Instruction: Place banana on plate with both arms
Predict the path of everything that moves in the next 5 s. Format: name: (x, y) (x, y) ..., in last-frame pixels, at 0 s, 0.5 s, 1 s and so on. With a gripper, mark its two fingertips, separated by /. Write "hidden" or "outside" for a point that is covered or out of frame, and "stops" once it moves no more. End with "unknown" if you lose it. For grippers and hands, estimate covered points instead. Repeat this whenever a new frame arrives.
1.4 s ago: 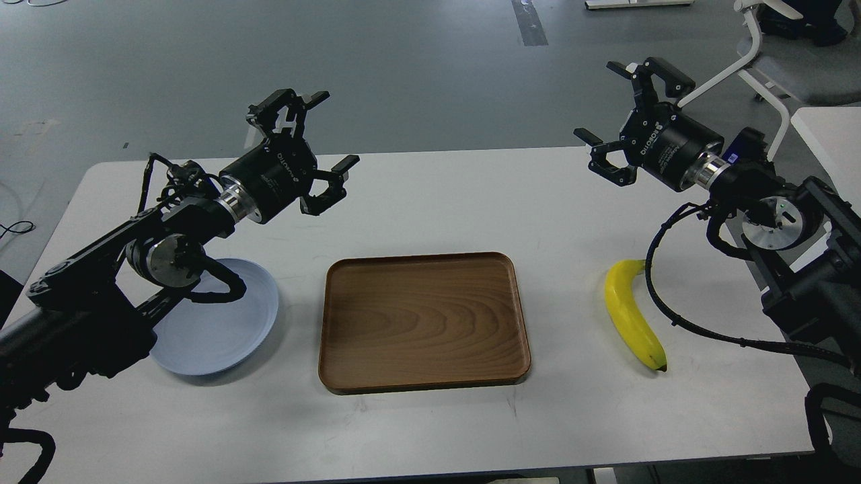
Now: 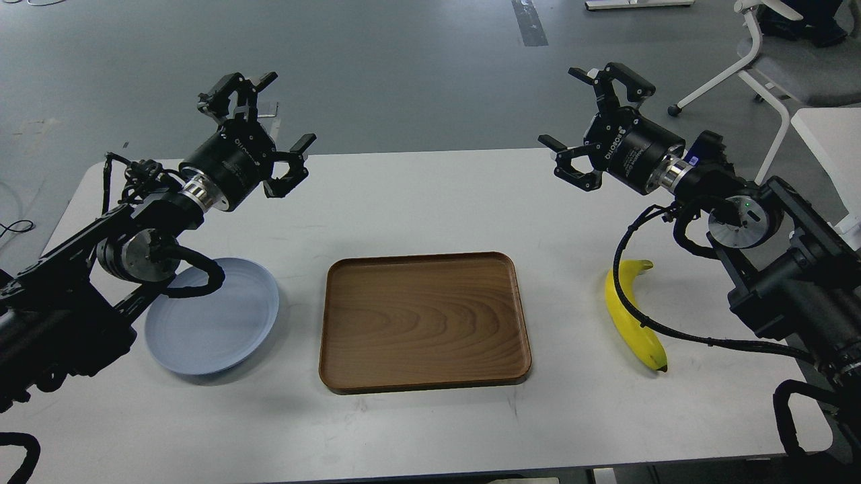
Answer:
light blue plate: (213, 316) (213, 316) (213, 316) (213, 316) (213, 316) (213, 316) (212, 319) (213, 320) (309, 253) (412, 277) (442, 311)
robot's left gripper: (268, 73)/(306, 128) (247, 70)/(292, 123) (250, 77)/(293, 130) (237, 156)/(209, 166) (179, 284)/(133, 276) (169, 307)/(130, 304) (153, 311)/(153, 311) (162, 300)/(162, 300) (257, 205)/(257, 205) (396, 239)/(396, 239) (405, 269)/(405, 269)
robot's right gripper: (576, 69)/(545, 130) (571, 70)/(542, 131) (572, 71)/(542, 132) (577, 75)/(547, 135) (575, 75)/(544, 136) (577, 80)/(547, 140) (576, 82)/(546, 141) (577, 85)/(546, 144) (588, 74)/(556, 134) (607, 62)/(571, 123) (616, 59)/(578, 120)

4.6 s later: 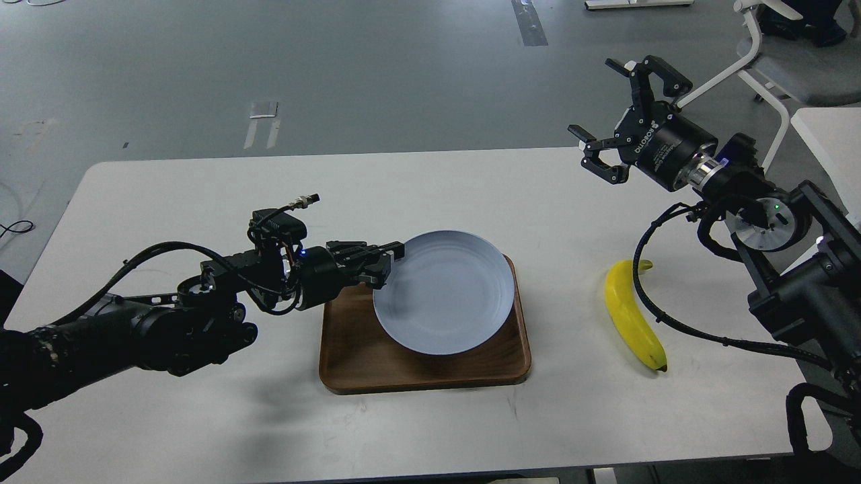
light blue plate: (443, 292) (441, 319) stops
yellow banana: (631, 315) (631, 315) (631, 315) (631, 315) (631, 315) (631, 315) (631, 315) (590, 287) (446, 297) (451, 313) (449, 312)
robot's left gripper: (405, 247)/(405, 247) (404, 276)/(404, 276) (412, 273)/(398, 266) (417, 222)/(381, 216) (313, 38)/(321, 97) (275, 57)/(293, 116) (258, 72)/(276, 130) (258, 87)/(274, 143) (255, 89)/(271, 145) (245, 95)/(260, 150) (243, 97)/(259, 152)
robot's right gripper: (613, 60)/(576, 120) (615, 60)/(578, 120) (616, 60)/(578, 120) (615, 65)/(581, 126) (636, 183)/(682, 199) (611, 268)/(657, 262) (623, 301)/(623, 301) (570, 271)/(570, 271) (431, 293)/(431, 293) (439, 315)/(442, 314) (424, 309)/(466, 293)

